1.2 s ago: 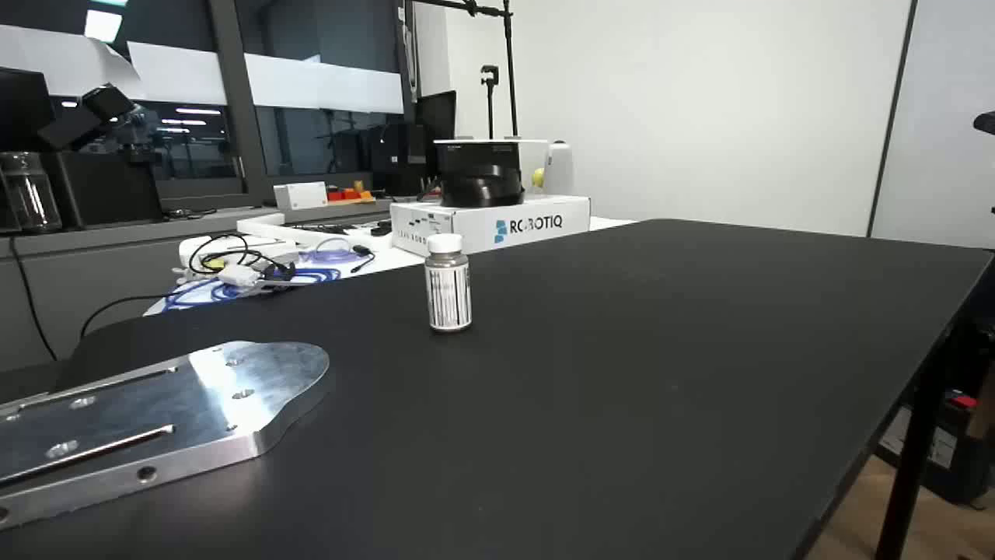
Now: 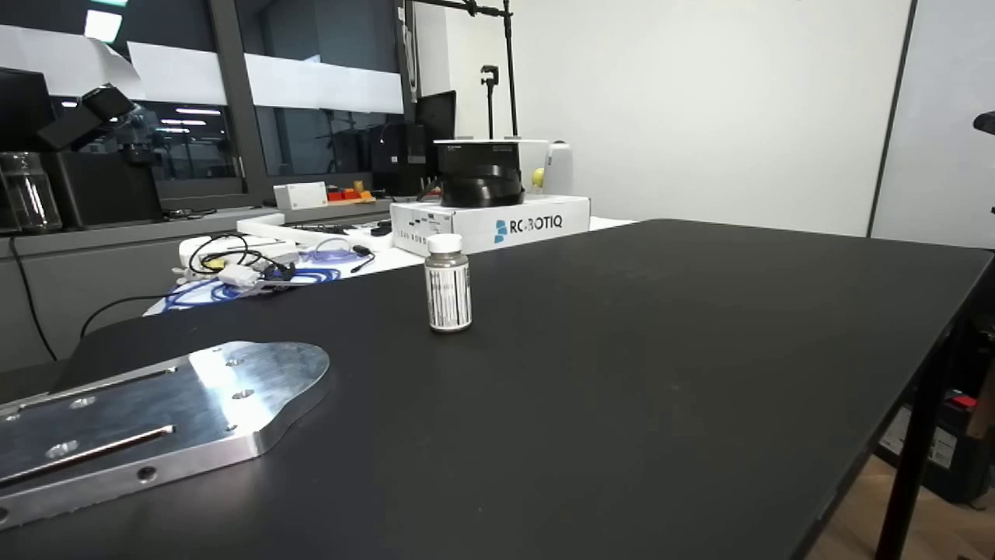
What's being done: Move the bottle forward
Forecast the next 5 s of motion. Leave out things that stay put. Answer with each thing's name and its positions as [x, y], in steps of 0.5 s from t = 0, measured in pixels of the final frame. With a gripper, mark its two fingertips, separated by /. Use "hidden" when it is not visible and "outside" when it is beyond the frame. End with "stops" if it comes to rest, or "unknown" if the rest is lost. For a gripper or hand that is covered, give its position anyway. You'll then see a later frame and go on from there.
small clear pill bottle with white cap: [448, 283] [448, 283] [448, 283] [448, 283] [448, 283] [448, 283] [448, 283] [449, 276] [471, 236] [559, 156] [685, 148]
gripper: outside [696, 38]/[647, 29] [579, 51]/[508, 44] [499, 95]/[417, 90] [491, 173]/[414, 175] [478, 221]/[402, 224] [474, 249]/[400, 253] [473, 265]/[414, 271] [482, 222]/[439, 226] [568, 136]/[529, 137] [703, 133]/[668, 135]

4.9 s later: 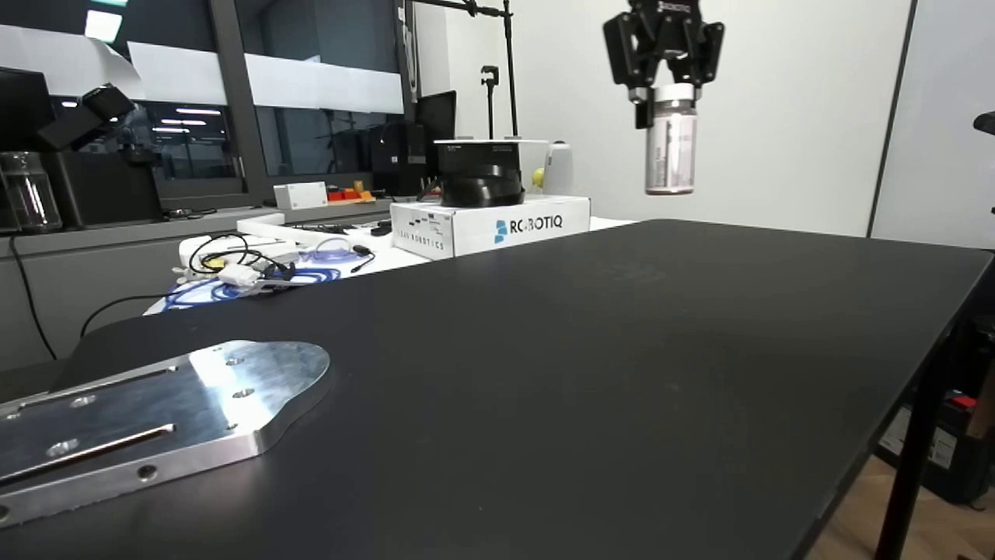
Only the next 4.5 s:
small clear pill bottle with white cap: [672, 140] [769, 199] [788, 225] [831, 232] [840, 230] [805, 235] [736, 249] [737, 259] [738, 269] [738, 275]
gripper: [680, 127]/[644, 128] [777, 183]/[743, 189] [790, 206]/[756, 212] [837, 212]/[800, 219] [844, 211]/[806, 218] [806, 217]/[769, 221] [745, 233]/[709, 234] [745, 252]/[710, 253] [758, 248]/[702, 250] [818, 205]/[746, 214]

